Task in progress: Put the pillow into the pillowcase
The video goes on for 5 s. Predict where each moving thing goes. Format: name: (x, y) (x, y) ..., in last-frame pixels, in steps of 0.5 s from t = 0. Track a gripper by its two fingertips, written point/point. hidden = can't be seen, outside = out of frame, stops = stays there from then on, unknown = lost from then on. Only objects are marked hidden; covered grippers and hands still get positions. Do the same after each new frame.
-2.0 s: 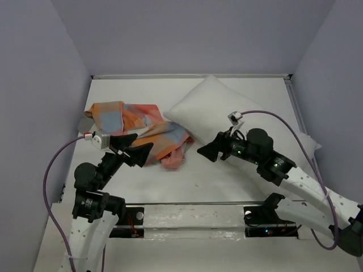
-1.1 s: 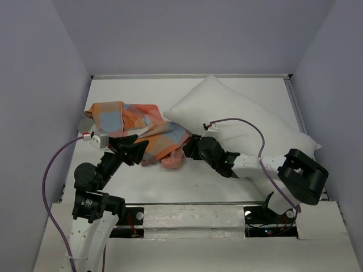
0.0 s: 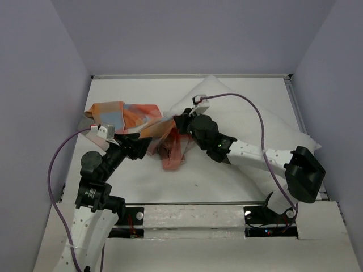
orange checked pillowcase: (138, 130) (142, 128) (143, 128) (146, 127) (147, 126) (152, 119) (157, 116) (158, 114) (153, 123) (143, 144) (138, 155)
robot's left gripper: (140, 133)/(151, 136) (150, 128)/(165, 132) (159, 127)/(175, 129) (155, 140)/(172, 141) (159, 136)/(162, 136) (123, 100)/(123, 100) (153, 150)/(166, 150) (167, 126)/(176, 126) (148, 112)/(148, 112) (107, 110)/(107, 110) (127, 127)/(145, 126)
robot's right gripper: (175, 117)/(175, 117) (170, 98)/(170, 98) (172, 101)/(172, 101) (177, 96)/(177, 96) (178, 96)/(178, 96) (167, 75)/(167, 75) (193, 60)/(193, 60) (195, 61)/(195, 61) (188, 66)/(188, 66) (154, 88)/(154, 88) (174, 109)/(174, 109)

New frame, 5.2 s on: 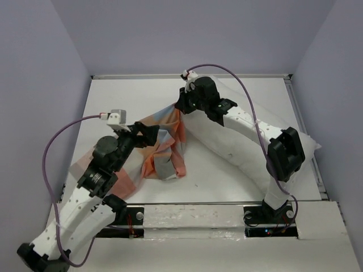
white pillow: (245, 137) (245, 137) (245, 137) (245, 137) (245, 137) (245, 137) (245, 137) (245, 137) (245, 137) (245, 135) (250, 130)
orange checked pillowcase: (138, 154) (143, 151) (146, 151) (146, 151) (144, 154) (142, 159) stops
robot's left gripper: (142, 125)/(159, 125) (163, 132)/(179, 134) (173, 126)/(187, 129) (178, 121)/(178, 121) (165, 117)/(165, 117) (165, 117)/(165, 117) (169, 109)/(169, 109) (162, 110)/(162, 110) (155, 124)/(155, 124) (159, 131)/(159, 131) (163, 128)/(163, 128)
robot's right gripper: (175, 105)/(175, 105) (182, 95)/(182, 95) (182, 100)/(182, 100) (184, 103)/(184, 103) (181, 104)/(181, 104) (202, 113)/(212, 108) (182, 142)/(186, 140) (157, 168)/(163, 164) (173, 163)/(182, 155) (203, 89)/(221, 85) (214, 88)/(214, 88)

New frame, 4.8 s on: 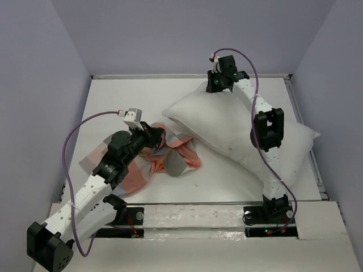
white pillow: (244, 133) (250, 139) (239, 172) (236, 166) (235, 159) (237, 152) (240, 150) (248, 148) (248, 147) (241, 142) (247, 139)
orange checked pillowcase: (142, 158) (142, 155) (141, 148) (142, 151) (140, 153) (144, 147) (147, 141) (147, 142) (149, 141) (148, 144) (148, 154)
robot's left gripper: (163, 128)/(163, 128) (161, 121)/(161, 121) (158, 95)/(158, 95) (161, 104)/(161, 104) (185, 108)/(185, 108) (154, 129)/(164, 130) (166, 154)/(171, 154) (173, 140)/(181, 140) (175, 135)/(175, 135) (170, 144)/(170, 144) (175, 143)/(175, 143)
robot's right gripper: (208, 91)/(209, 91) (232, 82)/(232, 82) (203, 145)/(203, 145) (187, 141)/(187, 141) (183, 120)/(183, 120) (196, 108)/(196, 108) (199, 106)/(199, 106) (207, 106)/(207, 106) (208, 104)/(208, 104) (201, 94)/(201, 94) (209, 87)/(209, 87)

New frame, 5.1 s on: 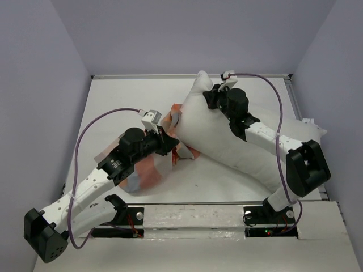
white pillow: (248, 139) (250, 146) (250, 154) (251, 156) (255, 158) (251, 160) (245, 162) (244, 164) (241, 164) (233, 159) (243, 153)
orange checked pillowcase: (147, 156) (151, 163) (151, 167) (152, 169) (154, 168) (153, 166) (151, 164) (151, 164) (150, 165) (151, 158) (157, 131)
robot's left gripper: (178, 141)/(178, 141) (169, 146)/(184, 152) (179, 118)/(184, 119) (170, 139)/(183, 143) (184, 145)/(184, 145) (173, 114)/(173, 114) (172, 110)/(172, 110) (169, 104)/(169, 104) (173, 105)/(173, 105) (187, 111)/(187, 111) (185, 124)/(201, 130)
robot's right gripper: (205, 92)/(205, 92) (208, 105)/(208, 105) (202, 118)/(202, 118) (207, 121)/(207, 121) (209, 125)/(209, 125) (201, 130)/(201, 130) (193, 141)/(193, 141) (193, 147)/(193, 147) (184, 150)/(184, 150) (181, 130)/(181, 130) (202, 107)/(202, 107)

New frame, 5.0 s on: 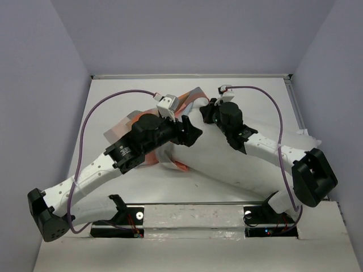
white pillow: (243, 153) (243, 153) (243, 153) (245, 150) (246, 150) (246, 149) (248, 145) (253, 144) (259, 143) (259, 144) (258, 149)
orange checked pillowcase: (157, 130) (157, 130) (157, 130) (158, 128) (159, 126) (160, 125) (166, 121) (178, 118) (187, 119) (187, 121) (187, 127)
robot's left gripper: (185, 124)/(201, 130) (152, 133)/(168, 132) (168, 127)/(168, 127) (170, 128)/(170, 128) (160, 122)/(174, 123) (174, 125)/(174, 125) (204, 149)/(204, 149) (217, 163)/(217, 163) (179, 156)/(192, 155) (147, 157)/(158, 148) (148, 131)/(148, 131)
robot's right gripper: (202, 107)/(202, 107) (201, 108)/(201, 108) (203, 107)/(203, 107) (207, 102)/(207, 102) (208, 102)/(208, 102) (208, 102)/(208, 102) (209, 93)/(209, 93) (218, 92)/(218, 92) (226, 91)/(226, 91) (223, 94)/(223, 94) (220, 102)/(220, 102)

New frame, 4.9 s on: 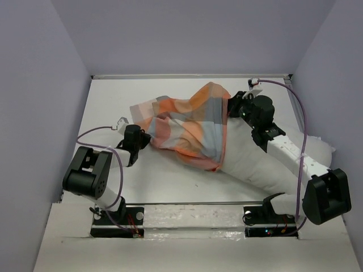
white pillow: (258, 148) (258, 151) (258, 150) (259, 151) (259, 150) (257, 149) (255, 151) (254, 151) (249, 152) (245, 153) (244, 152)
orange checked pillowcase: (187, 126) (184, 128) (181, 126) (181, 125) (181, 124) (179, 124) (176, 130) (175, 131) (170, 136) (165, 142) (165, 141)
robot's left gripper: (149, 135)/(149, 135) (126, 102)/(136, 91) (181, 131)/(195, 132) (208, 135)/(220, 139) (218, 148)/(218, 148) (213, 154)/(213, 154) (198, 154)/(211, 158) (191, 114)/(207, 115) (187, 113)/(202, 116) (180, 109)/(193, 112) (191, 109)/(191, 109)
robot's right gripper: (221, 101)/(221, 101) (220, 108)/(220, 108) (221, 104)/(221, 104) (221, 104)/(221, 104) (222, 99)/(222, 99) (218, 99)/(218, 99) (213, 109)/(228, 111) (232, 123)/(237, 124) (212, 144)/(212, 144) (212, 145)/(212, 145) (202, 141)/(217, 137)

